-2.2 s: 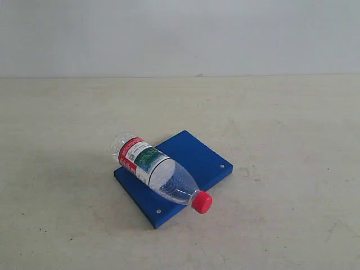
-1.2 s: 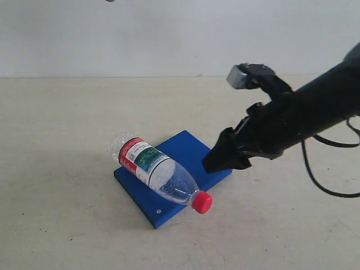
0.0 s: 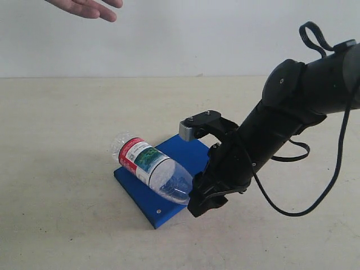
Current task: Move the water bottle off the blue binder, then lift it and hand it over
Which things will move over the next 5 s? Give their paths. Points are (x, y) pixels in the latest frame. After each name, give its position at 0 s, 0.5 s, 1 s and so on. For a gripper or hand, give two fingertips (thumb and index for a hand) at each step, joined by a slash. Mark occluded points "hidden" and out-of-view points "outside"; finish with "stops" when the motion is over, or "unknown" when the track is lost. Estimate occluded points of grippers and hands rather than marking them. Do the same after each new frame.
clear water bottle with red cap: (158, 171) (169, 163) (218, 130) (265, 105) (291, 93) (299, 91) (298, 91) (299, 91) (301, 91) stops
human hand: (93, 0)/(120, 3) (94, 0)/(121, 1) (94, 0)/(121, 5) (94, 0)/(123, 8) (94, 0)/(122, 9) (96, 0)/(124, 7) (99, 0)/(126, 4) (98, 0)/(125, 3) (93, 0)/(121, 4) (88, 0)/(116, 5) (82, 0)/(109, 6)
robot's right gripper: (192, 213)/(209, 199) (197, 208)/(208, 199) (249, 156)/(261, 146) (269, 110)/(286, 102) (284, 94)/(303, 85) (286, 90)/(305, 82) (286, 90)/(304, 81) (295, 78)/(317, 69) (288, 72)/(311, 63) (215, 86)/(222, 83) (214, 200)/(214, 200)

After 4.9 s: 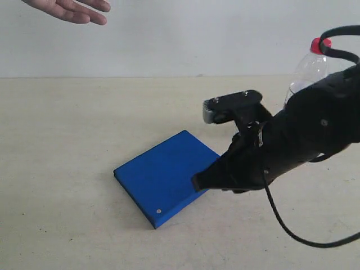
blue binder: (173, 177) (173, 177) (173, 177) (173, 177) (173, 177) (173, 177) (173, 177) (173, 177) (168, 174) (149, 164) (148, 164)
human hand: (82, 0)/(109, 7) (82, 0)/(109, 4) (83, 0)/(110, 2) outside outside outside (121, 0)/(147, 6) (116, 0)/(142, 11) (106, 0)/(131, 11) (101, 0)/(126, 9) (97, 0)/(122, 10)
robot's left gripper: outside outside outside outside outside (61, 120)/(64, 120) (110, 193)/(127, 177) (106, 179)/(124, 165) (108, 199)/(127, 185) (134, 177)/(144, 160) (141, 182)/(145, 175)
robot's right gripper: (225, 180)/(226, 180) (186, 163)/(187, 162) (186, 135)/(192, 131) (173, 146)/(200, 137) (173, 146)/(200, 140) (237, 137)/(262, 140) (219, 156)/(240, 158) (206, 147)/(225, 151) (209, 162)/(228, 164) (185, 151)/(200, 158) (186, 152)/(201, 159)

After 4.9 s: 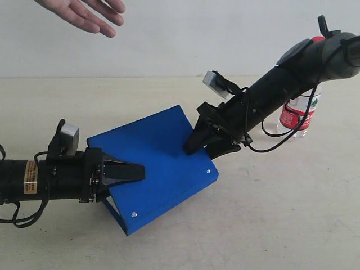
blue binder: (152, 168) (135, 152) (130, 144) (136, 140) (133, 126) (131, 119) (133, 122) (134, 122) (133, 122) (140, 127) (147, 121)
human hand: (98, 0)/(123, 10) (92, 0)/(118, 12) (89, 0)/(114, 13) (88, 0)/(114, 14) (87, 0)/(112, 15) (85, 0)/(111, 17) (85, 0)/(110, 17) (84, 0)/(109, 17) (83, 0)/(107, 15) (78, 0)/(103, 12) (70, 0)/(94, 2)
robot's left gripper: (140, 181)/(145, 174) (122, 152)/(125, 143) (128, 151)/(132, 142) (137, 150)/(141, 140) (140, 133)/(143, 123) (139, 127)/(141, 116) (138, 128)/(140, 118) (146, 150)/(149, 141) (142, 169)/(153, 152) (95, 162)/(106, 151) (98, 156)/(100, 154)
robot's right gripper: (184, 151)/(199, 158) (228, 118)/(246, 127) (193, 135)/(202, 155) (154, 155)/(169, 175) (160, 156)/(177, 174) (155, 147)/(169, 165) (150, 139)/(162, 158) (146, 133)/(157, 147) (149, 132)/(157, 143) (153, 137)/(156, 141) (162, 134)/(166, 134)

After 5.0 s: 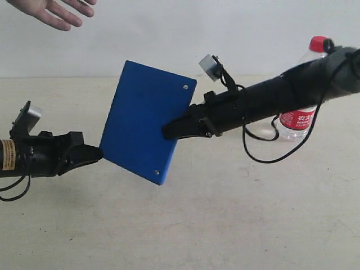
blue binder: (147, 121) (191, 192) (115, 48) (97, 22) (84, 32) (85, 52) (94, 63) (93, 54) (91, 52) (78, 51) (73, 50)
human hand: (70, 0)/(94, 2) (104, 16)/(152, 15) (99, 32)/(115, 17) outside (69, 21)/(87, 14) (80, 28)/(91, 18) (97, 40)/(98, 25) (96, 27)/(98, 15) (92, 21)/(94, 10) (79, 20)/(81, 10) (74, 20)/(76, 9)
robot's left gripper: (98, 156)/(100, 154) (11, 102)/(14, 102) outside outside outside outside outside outside outside outside outside
robot's right gripper: (162, 134)/(166, 134) (223, 180)/(227, 173) (139, 71)/(148, 62) outside outside (354, 116)/(354, 116) (332, 198)/(332, 197) (325, 244)/(325, 244) outside outside outside

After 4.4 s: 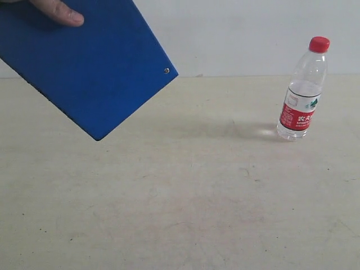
blue binder: (79, 51) (74, 50) (70, 50) (65, 50) (82, 62) (105, 72) (106, 72) (107, 73) (114, 77) (120, 79) (123, 81)
human hand: (80, 20)/(82, 10) (75, 20)/(77, 9) (70, 20)/(72, 9) (65, 20)/(67, 9) (86, 36)/(88, 23) (111, 46)/(111, 31) (112, 45)/(112, 30) (114, 43)/(110, 34) (120, 41)/(110, 41) (125, 39)/(111, 45) (127, 40)/(113, 47)

